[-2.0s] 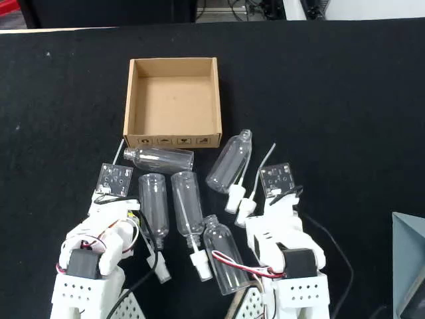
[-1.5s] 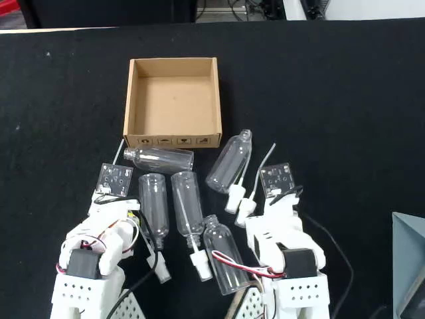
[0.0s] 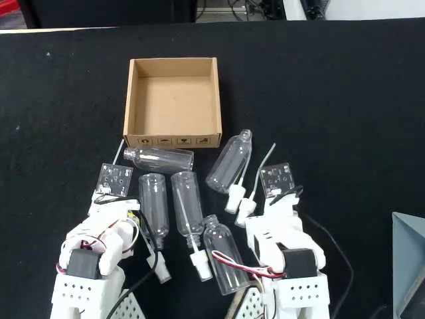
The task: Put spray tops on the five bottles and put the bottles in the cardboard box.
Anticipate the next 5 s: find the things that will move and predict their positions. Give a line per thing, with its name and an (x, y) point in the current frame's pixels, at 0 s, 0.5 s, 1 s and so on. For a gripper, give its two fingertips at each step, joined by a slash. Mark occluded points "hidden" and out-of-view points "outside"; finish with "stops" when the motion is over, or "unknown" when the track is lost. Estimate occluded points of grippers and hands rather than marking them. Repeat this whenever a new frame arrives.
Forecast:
right gripper: (271, 214)/(278, 213) (266, 212)/(272, 210) (264, 205)/(271, 201) (269, 191)/(279, 186) (270, 173)/(283, 166) (268, 164)/(287, 157) (270, 146)/(297, 139) (259, 143)/(291, 134) (252, 140)/(286, 136) (237, 141)/(271, 141) (227, 144)/(259, 147)

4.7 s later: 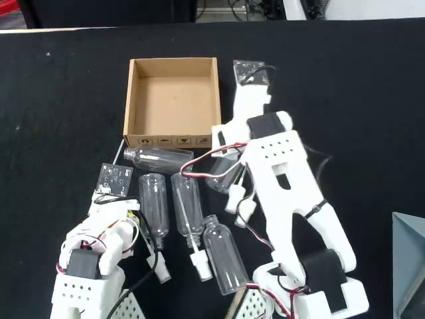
clear plastic bottle: (230, 161) (230, 161) (230, 161) (230, 161) (230, 161) (229, 162) (228, 163) (230, 162) (231, 160) (235, 162) (240, 166)
right gripper: (229, 142)/(262, 144) (225, 145)/(258, 149) (222, 148)/(253, 155) (221, 153)/(250, 160) (221, 152)/(250, 161) (222, 152)/(249, 162) (221, 155)/(246, 164) (222, 152)/(247, 161) (223, 148)/(247, 158) (226, 149)/(251, 156) (230, 150)/(256, 156)

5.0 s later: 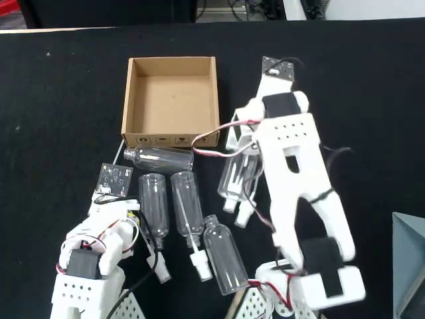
clear plastic bottle: (240, 166) (241, 162) (241, 154) (241, 147) (241, 145) (245, 144) (249, 144) (254, 144) (254, 146) (263, 144) (272, 142)
left gripper: (126, 217)/(120, 215) (126, 217)/(120, 215) (126, 217)/(120, 215) (126, 217)/(120, 215) (126, 217)/(120, 215) (126, 217)/(120, 215) (126, 217)/(120, 215) (126, 217)/(120, 215) (131, 219)/(125, 217) stops
right gripper: (230, 150)/(256, 156) (230, 142)/(257, 150) (230, 137)/(258, 146) (230, 133)/(259, 141) (229, 132)/(260, 138) (232, 132)/(264, 134) (236, 133)/(270, 131) (240, 135)/(276, 128) (239, 136)/(276, 129) (248, 133)/(285, 128) (258, 130)/(295, 127)

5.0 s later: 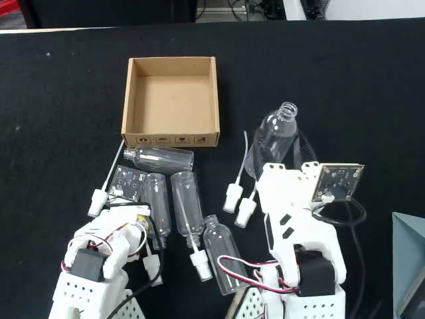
clear plastic bottle: (272, 142) (273, 141) (296, 135) stops
white spray top with tube: (104, 186) (104, 186) (104, 186) (104, 186) (104, 186) (104, 186) (101, 184) (97, 180) (92, 177) (84, 170) (80, 168)
left gripper: (134, 221)/(127, 219) (122, 212)/(115, 211) (116, 203)/(109, 201) (110, 194)/(103, 191) (105, 198)/(98, 196) (101, 203)/(94, 201) (97, 202)/(88, 201) (93, 198)/(81, 197) (88, 194)/(74, 194) (79, 186)/(65, 190) (69, 176)/(54, 189)
right gripper: (258, 130)/(295, 127) (259, 129)/(297, 126) (284, 123)/(322, 125) stops

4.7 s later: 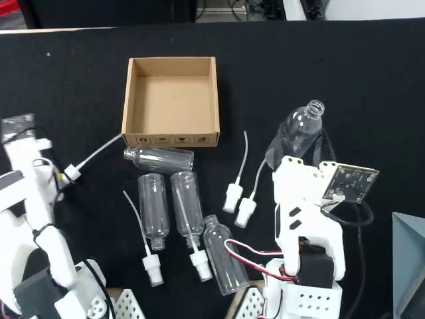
white spray top with tube: (80, 167) (81, 169) (81, 169) (81, 169) (82, 169) (85, 167) (86, 167) (86, 167) (86, 168) (90, 173) (94, 178)
left gripper: (74, 181)/(60, 188) (65, 173)/(50, 190) (61, 163)/(46, 192) (66, 163)/(54, 193) (69, 164)/(58, 193) (70, 166)/(65, 193) (69, 167)/(65, 194) (65, 166)/(60, 192) (66, 165)/(63, 190) (66, 168)/(64, 187) (66, 171)/(64, 184)

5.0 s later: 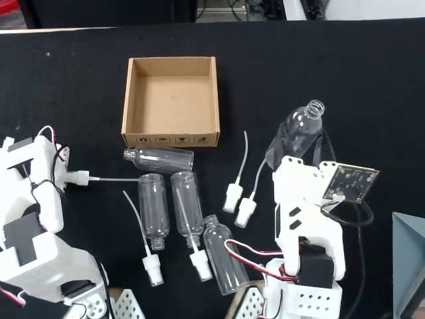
clear plastic bottle: (295, 136) (295, 136) (295, 136) (295, 136) (295, 136) (295, 136) (295, 136) (293, 137) (287, 138) (283, 139) (282, 140)
white spray top with tube: (94, 178) (90, 180) (89, 181) (89, 181) (89, 181) (88, 183) (81, 187) (71, 186) (69, 177) (72, 162) (84, 136)
left gripper: (66, 171)/(64, 184) (60, 174)/(58, 185) (48, 174)/(46, 183) (66, 166)/(64, 190) (72, 172)/(70, 191) (72, 177)/(71, 192) (64, 182)/(63, 194) (52, 182)/(52, 194) (48, 173)/(48, 185) (49, 155)/(49, 167) (60, 125)/(57, 137)
right gripper: (282, 124)/(321, 126) (282, 124)/(321, 126) (282, 124)/(321, 126) (282, 124)/(321, 126) (282, 124)/(321, 126) (282, 124)/(321, 126) (282, 124)/(321, 126) (279, 125)/(318, 125) (272, 126)/(311, 125) (268, 128)/(307, 125) (267, 129)/(306, 126)

